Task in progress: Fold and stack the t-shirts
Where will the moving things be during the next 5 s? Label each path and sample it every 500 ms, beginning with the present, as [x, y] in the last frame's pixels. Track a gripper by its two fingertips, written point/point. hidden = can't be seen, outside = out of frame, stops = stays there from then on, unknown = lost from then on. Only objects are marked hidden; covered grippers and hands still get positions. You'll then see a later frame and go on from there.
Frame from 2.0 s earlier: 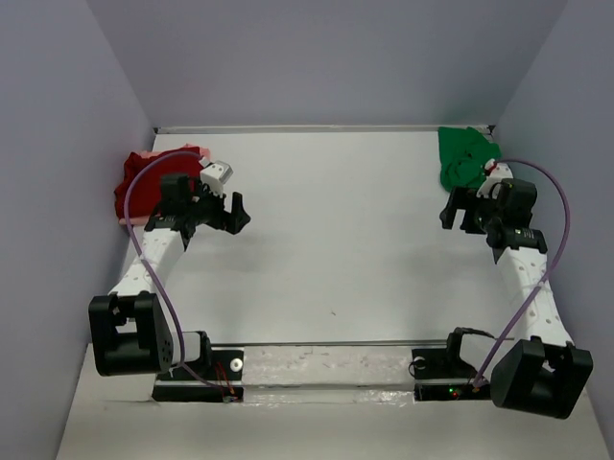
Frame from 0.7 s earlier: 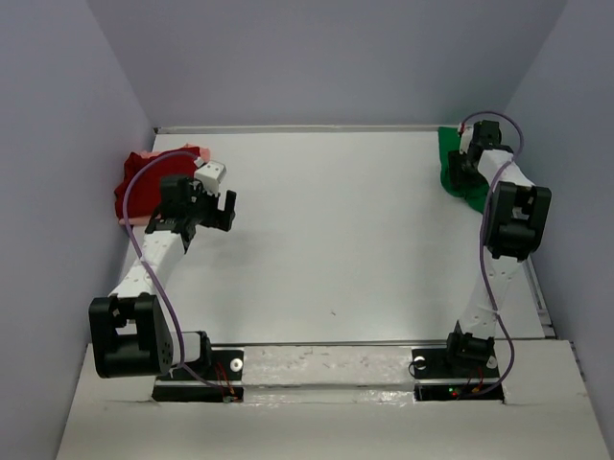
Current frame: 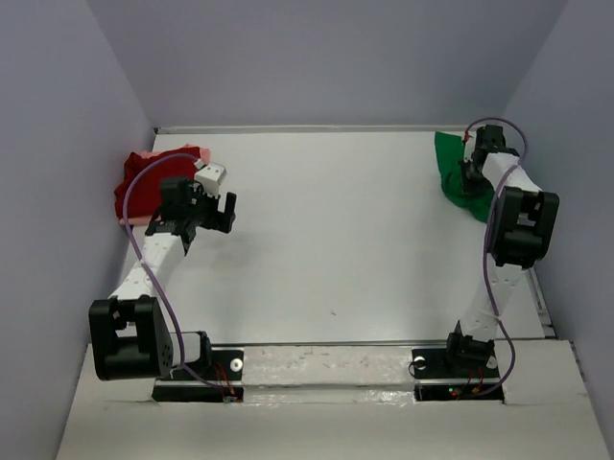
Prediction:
green t-shirt: [468, 176] [342, 225] [294, 308] [288, 326] [288, 326] [288, 326] [288, 326] [286, 320] [280, 301] [275, 281] [272, 272]
robot's left gripper: [207, 205]/[235, 216] [206, 203]/[234, 214] [207, 201]/[234, 213] [250, 236]/[263, 252] [247, 244]/[258, 265] [264, 272]/[269, 293] [276, 282]/[279, 301] [269, 275]/[269, 275] [266, 258]/[266, 258] [264, 224]/[264, 224] [264, 219]/[264, 219]
robot's right gripper: [469, 196]/[469, 196] [371, 214]/[372, 212] [374, 243]/[390, 223] [379, 266]/[396, 247] [381, 263]/[399, 244] [383, 268]/[402, 249] [384, 272]/[403, 253] [385, 274]/[404, 256] [381, 273]/[398, 256] [354, 265]/[363, 257] [326, 269]/[333, 265]

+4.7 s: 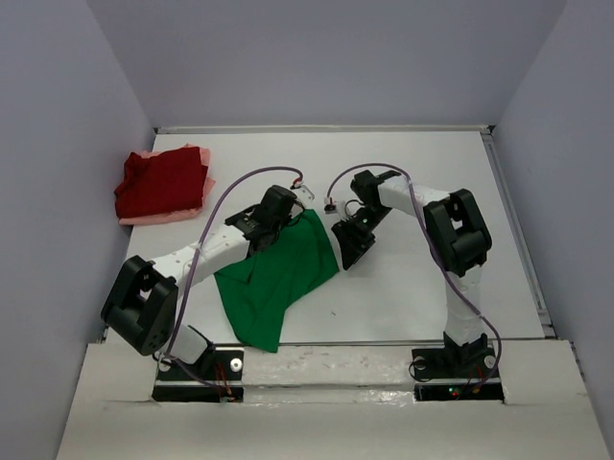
green t-shirt: [273, 271] [272, 272] [278, 258] [297, 195] [308, 202] [322, 184] [327, 182] [327, 192] [331, 205] [336, 219] [340, 226]
robot's left gripper: [264, 218]/[264, 218] [263, 218]/[263, 218] [253, 207]/[253, 207] [240, 150]/[240, 150] [236, 162]/[236, 162] [234, 135]/[234, 135] [238, 127]/[238, 127] [238, 144]/[238, 144] [236, 159]/[258, 177] [246, 179]/[268, 199] [285, 203]/[297, 222]
robot's right gripper: [344, 269]/[351, 262] [322, 270]/[323, 270] [340, 250]/[340, 250] [369, 200]/[369, 200] [387, 181]/[387, 181] [408, 153]/[408, 153] [450, 131]/[450, 131] [447, 142]/[447, 142] [431, 164]/[460, 145] [425, 177]/[455, 158] [416, 218]/[442, 202]

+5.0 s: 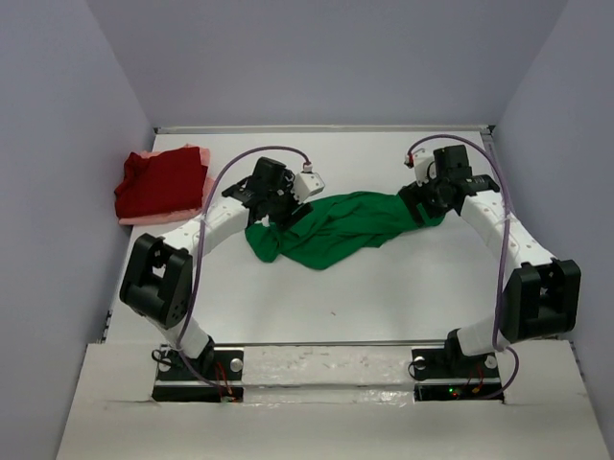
green t-shirt: [340, 226] [340, 226] [340, 226] [340, 226] [340, 226] [333, 220] [326, 218] [314, 219] [308, 219] stops
robot's left gripper: [285, 203]/[297, 222] [295, 210]/[301, 231] [295, 218]/[300, 238] [300, 229]/[302, 238] [300, 224]/[300, 224] [282, 174]/[282, 174] [265, 165]/[265, 165] [252, 153]/[252, 153] stops
robot's right gripper: [416, 218]/[442, 202] [415, 223]/[440, 208] [414, 223]/[440, 208] [416, 224]/[441, 209] [416, 224]/[442, 210] [421, 222]/[446, 208] [421, 202]/[444, 191] [420, 196]/[438, 188] [407, 200]/[421, 194] [404, 201]/[415, 196] [410, 198]/[410, 198]

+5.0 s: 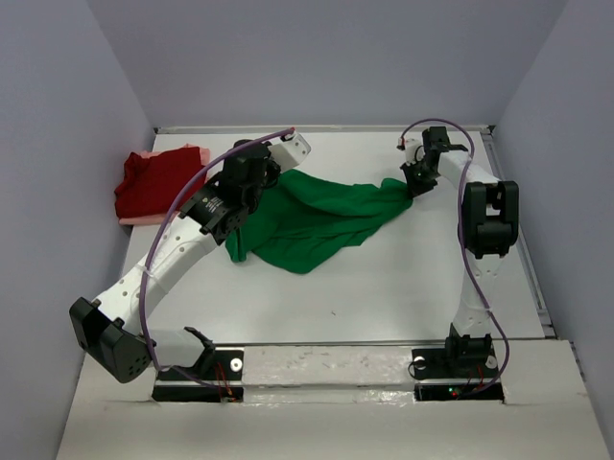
green t-shirt: [308, 219] [324, 191] [338, 163] [336, 145] [333, 127] [330, 125] [331, 152] [335, 175] [340, 199] [344, 223] [344, 224]
robot's left gripper: [253, 157]/[253, 157] [251, 144]/[251, 144] [220, 90]/[220, 90] [178, 92]/[178, 92] [199, 101]/[199, 101] [161, 53]/[161, 53] [138, 96]/[138, 96] [186, 91]/[186, 91] [226, 140]/[244, 149] [198, 135]/[229, 146] [222, 220]/[241, 237]
robot's right gripper: [410, 197]/[410, 197] [427, 144]/[427, 144] [462, 125]/[462, 125] [478, 122]/[478, 122] [441, 125]/[441, 125] [478, 74]/[478, 74] [514, 97]/[514, 97] [463, 109]/[463, 109] [418, 156]/[445, 141] [441, 164]/[476, 147] [439, 225]/[455, 218]

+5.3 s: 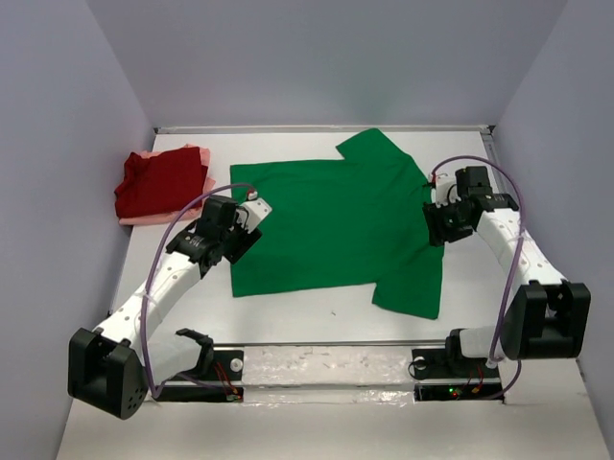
robot's left gripper: [220, 228]/[238, 246] [220, 236]/[237, 254] [217, 234]/[234, 252] [212, 238]/[230, 256] [217, 255]/[229, 275] [233, 275]/[239, 297] [233, 274]/[237, 298] [239, 275]/[242, 300] [242, 282]/[244, 298] [246, 289]/[246, 289] [239, 282]/[239, 282]
robot's right gripper: [431, 242]/[445, 237] [433, 254]/[447, 250] [430, 262]/[442, 260] [435, 260]/[435, 260] [437, 259]/[437, 259] [437, 259]/[437, 259] [437, 260]/[437, 260] [438, 260]/[438, 260] [438, 260]/[438, 260] [439, 260]/[439, 260] [446, 250]/[446, 250]

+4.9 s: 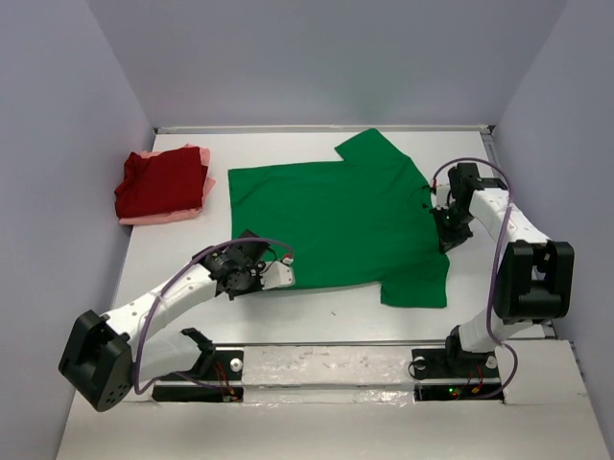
robot's left gripper: [239, 285]/[239, 285] [234, 279]/[234, 279] [236, 277]/[236, 277] [246, 265]/[246, 265] [242, 260]/[242, 260] [241, 261]/[241, 261] [241, 260]/[241, 260] [241, 258]/[241, 258] [241, 257]/[241, 257] [241, 250]/[241, 250] [236, 244]/[236, 244]
robot's right gripper: [445, 251]/[445, 251] [442, 251]/[452, 250] [438, 260]/[457, 255] [446, 260]/[463, 237] [437, 277]/[442, 254] [438, 283]/[442, 261] [435, 286]/[438, 267] [432, 277]/[434, 265] [436, 269]/[436, 269] [441, 261]/[441, 261] [442, 253]/[442, 253]

